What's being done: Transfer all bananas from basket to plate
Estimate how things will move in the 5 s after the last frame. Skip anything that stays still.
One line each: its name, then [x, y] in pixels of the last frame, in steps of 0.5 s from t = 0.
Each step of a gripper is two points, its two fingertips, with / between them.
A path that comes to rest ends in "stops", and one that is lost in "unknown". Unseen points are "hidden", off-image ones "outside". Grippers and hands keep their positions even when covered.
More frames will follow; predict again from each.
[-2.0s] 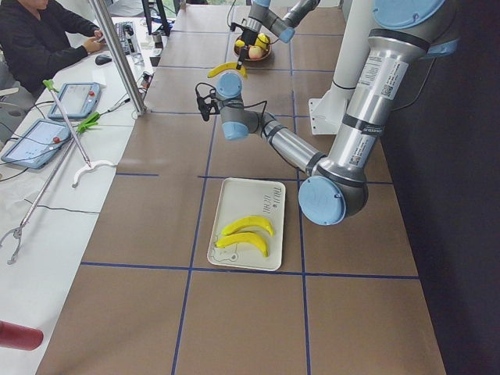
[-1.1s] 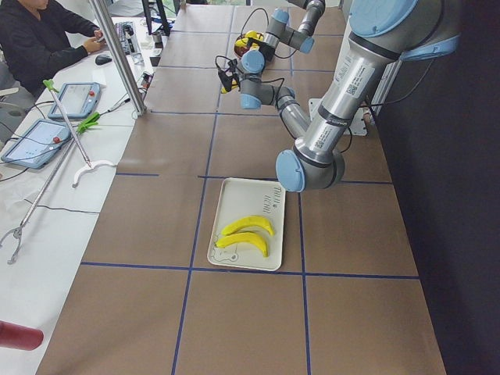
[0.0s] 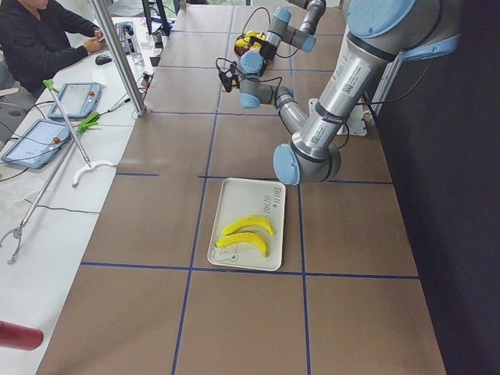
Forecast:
darker yellow banana: [246, 82] [244, 84] [239, 96] [228, 127] [235, 158] [243, 189] [248, 206] stops
robot's left gripper: [238, 87]/[234, 79] [235, 86]/[232, 80] [231, 97]/[228, 91] [224, 130]/[222, 124] [240, 177]/[239, 170] [244, 199]/[243, 192] [241, 210]/[240, 197] [241, 210]/[240, 190] [241, 208]/[239, 188] stops
robot's right gripper: [254, 84]/[253, 84] [257, 81]/[256, 82] [258, 74]/[256, 76] [252, 66]/[251, 67] [245, 51]/[246, 50] [245, 42]/[244, 40] [246, 39]/[245, 36] [250, 38]/[249, 34] [255, 34]/[253, 28] [258, 41]/[254, 33] [259, 44]/[256, 35]

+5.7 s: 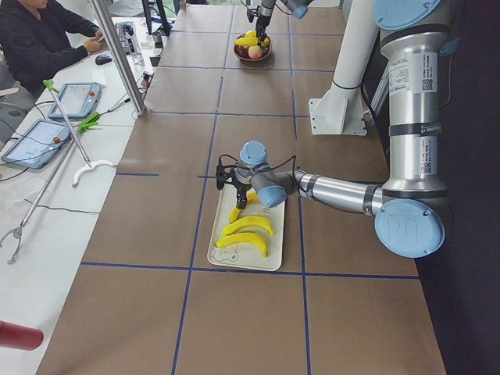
bright yellow banana: [250, 42] [247, 35] [244, 34] [240, 48] [242, 60] [248, 70] [254, 80] [256, 85] [254, 85] [253, 86] [248, 91]
robot's left gripper: [238, 206]/[237, 186] [237, 204]/[236, 185] [235, 200]/[234, 181] [228, 177]/[225, 157] [236, 132]/[231, 113] [242, 102]/[235, 83] [241, 95]/[235, 77] [242, 91]/[236, 72] [243, 89]/[238, 72] [243, 85]/[240, 78] [241, 85]/[239, 78]
robot's right gripper: [258, 44]/[256, 40] [255, 38]/[253, 34] [251, 34]/[250, 30] [243, 44]/[243, 44] [251, 67]/[251, 70] [256, 77]/[256, 80] [259, 79]/[257, 82] [260, 81]/[258, 84] [260, 82]/[259, 85] [260, 82]/[259, 85] [260, 76]/[258, 83]

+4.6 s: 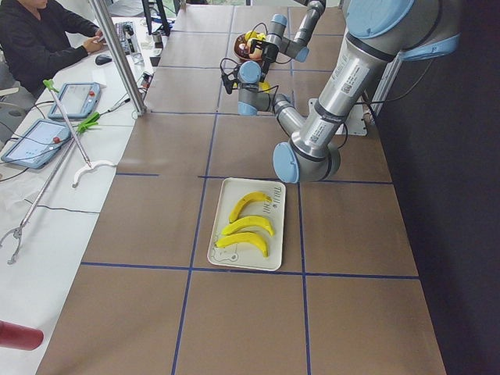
bright yellow banana: [253, 86] [246, 93] [239, 100] [235, 114] [242, 153] [249, 188] [249, 193] [249, 196] [251, 200] [256, 203] [261, 205]
robot's left gripper: [242, 85]/[240, 78] [241, 85]/[239, 78] [235, 93]/[233, 86] [220, 114]/[217, 107] [227, 151]/[226, 143] [236, 188]/[236, 179] [237, 199]/[237, 191] [236, 198]/[235, 190] [235, 201]/[235, 186] [236, 202]/[235, 182] [237, 197]/[235, 177]
robot's right gripper: [260, 81]/[259, 85] [260, 75]/[258, 82] [257, 71]/[254, 78] [239, 56]/[238, 61] [225, 35]/[226, 37] [224, 32]/[224, 30] [225, 32]/[225, 30] [225, 32]/[225, 30] [225, 32]/[225, 30] [225, 32]/[225, 30] [225, 28]/[225, 24]

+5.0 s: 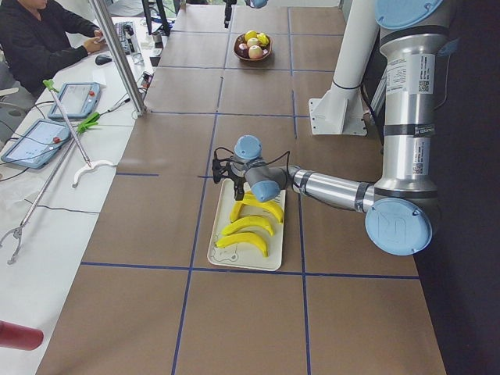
robot's left gripper: [236, 197]/[235, 177] [226, 189]/[225, 169] [210, 205]/[213, 184] [204, 255]/[210, 228] [217, 271]/[221, 243] stops
robot's right gripper: [225, 27]/[225, 24] [228, 13]/[226, 7] [237, 2]/outside outside outside outside outside outside stops

